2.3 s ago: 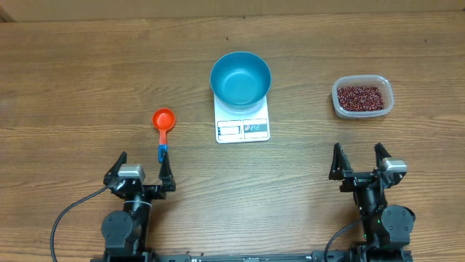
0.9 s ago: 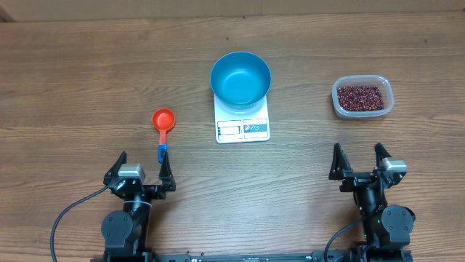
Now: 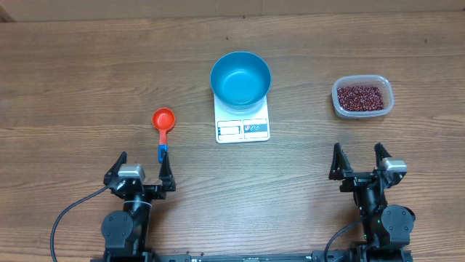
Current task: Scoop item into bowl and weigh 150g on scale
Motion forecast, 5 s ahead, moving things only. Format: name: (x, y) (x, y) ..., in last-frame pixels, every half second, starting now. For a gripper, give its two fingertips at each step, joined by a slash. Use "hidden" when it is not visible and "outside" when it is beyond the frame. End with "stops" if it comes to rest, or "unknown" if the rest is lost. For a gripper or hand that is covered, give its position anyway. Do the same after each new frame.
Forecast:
robot's left gripper: (127, 153)/(165, 153) (127, 153)/(165, 153) (127, 153)/(165, 153) (123, 155)/(163, 155) (116, 153)/(158, 153) (114, 132)/(157, 132) (119, 115)/(161, 118) (120, 110)/(158, 112) (122, 117)/(157, 118) (127, 120)/(160, 121) (129, 119)/(161, 120)

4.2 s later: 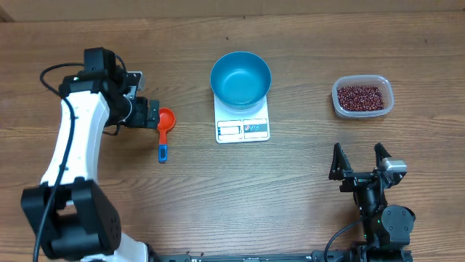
red scoop with blue handle tip: (163, 130) (163, 130) (163, 130) (163, 130) (163, 130) (163, 130) (163, 130) (159, 132) (154, 115) (162, 113) (178, 114)
robot's left gripper: (124, 120)/(158, 120) (127, 119)/(160, 120) (132, 120)/(164, 122) (135, 122)/(165, 123) (135, 121)/(165, 123) (135, 121)/(165, 123) (140, 121)/(160, 122) (150, 122)/(150, 122) (144, 106)/(144, 106) (142, 114)/(143, 114) (164, 123)/(164, 123)

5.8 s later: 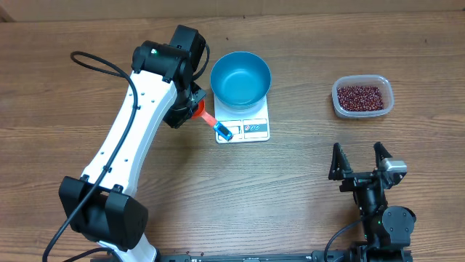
red scoop with blue handle tip: (206, 117) (206, 118) (206, 118) (213, 114) (222, 107) (241, 104) (260, 107) (268, 110) (272, 114) (273, 115) (283, 121)
robot's left gripper: (183, 116)/(184, 116) (183, 117)/(183, 117) (183, 117)/(183, 117) (184, 117)/(184, 116) (203, 113)/(203, 113) (223, 112)/(224, 112) (245, 117)/(245, 117) (257, 126)/(257, 126) (257, 126)/(257, 126) (255, 132)/(258, 121) (244, 147)/(263, 112)
robot's right gripper: (337, 145)/(374, 144) (322, 153)/(349, 149) (330, 150)/(358, 147) (313, 126)/(336, 129) (299, 111)/(307, 127) (282, 103)/(285, 123) (280, 104)/(284, 125) (279, 109)/(282, 120) (281, 112)/(282, 115) (282, 113)/(282, 113) (288, 121)/(288, 121)

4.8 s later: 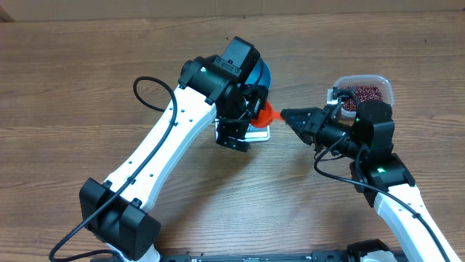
red scoop with blue handle tip: (274, 116) (295, 129) (304, 129) stops
robot's left gripper: (249, 147)/(262, 109) (228, 134)/(261, 117) (232, 114)/(233, 114) (239, 112)/(239, 112) (246, 130)/(247, 130) (249, 127)/(249, 128) (250, 130)/(250, 130) (247, 128)/(247, 128) stops
robot's right gripper: (283, 115)/(283, 115) (301, 128)/(301, 128) (307, 128)/(307, 128) stops

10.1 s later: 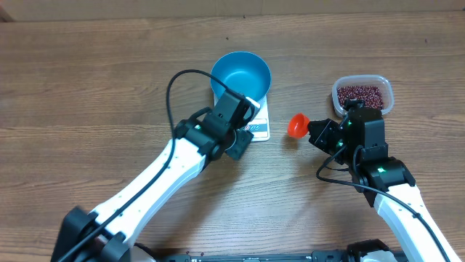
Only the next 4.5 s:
red scoop with blue handle tip: (307, 127) (308, 128) (308, 128) (308, 128) (308, 129) (307, 128) (306, 128) (306, 128) (314, 123) (334, 111)
robot's left gripper: (228, 128)/(244, 139) (207, 121)/(240, 144) (191, 114)/(227, 138) (197, 116)/(231, 139) (199, 112)/(236, 129) (197, 110)/(232, 133) stops
robot's right gripper: (311, 126)/(311, 126) (311, 127)/(311, 127) (311, 127)/(311, 127) (311, 127)/(311, 127) (311, 127)/(311, 127) (310, 127)/(310, 127) (310, 127)/(310, 127) (310, 127)/(310, 127) (308, 128)/(308, 128) (337, 109)/(337, 109)

